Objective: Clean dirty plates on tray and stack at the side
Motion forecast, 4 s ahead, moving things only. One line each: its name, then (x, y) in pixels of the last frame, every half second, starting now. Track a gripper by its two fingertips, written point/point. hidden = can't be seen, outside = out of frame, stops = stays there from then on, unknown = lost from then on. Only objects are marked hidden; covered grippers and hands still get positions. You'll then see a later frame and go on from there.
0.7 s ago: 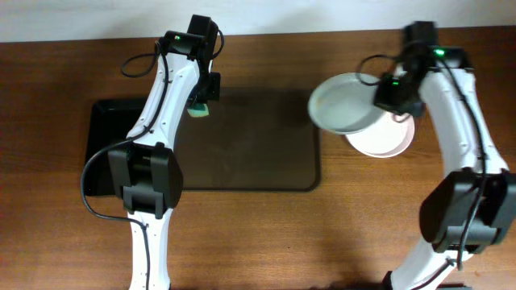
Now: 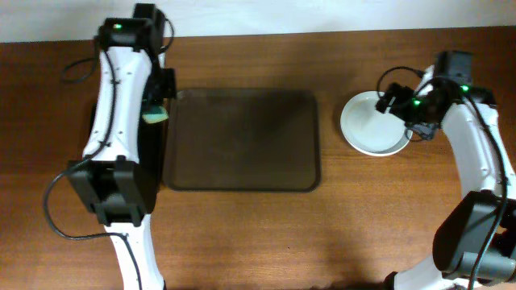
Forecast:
green sponge: (153, 108) (145, 130) (143, 137) stops
robot's left gripper: (159, 105)/(159, 105) (107, 143)/(144, 133) (64, 110)/(110, 92) (64, 110)/(110, 92) (64, 110)/(110, 92) (64, 110)/(110, 92) (61, 121)/(114, 103) (118, 189)/(161, 182) (119, 188)/(163, 182)
robot's right gripper: (376, 104)/(407, 123) (327, 111)/(362, 120) (395, 106)/(449, 112) (389, 153)/(439, 153) (363, 173)/(405, 170) stops

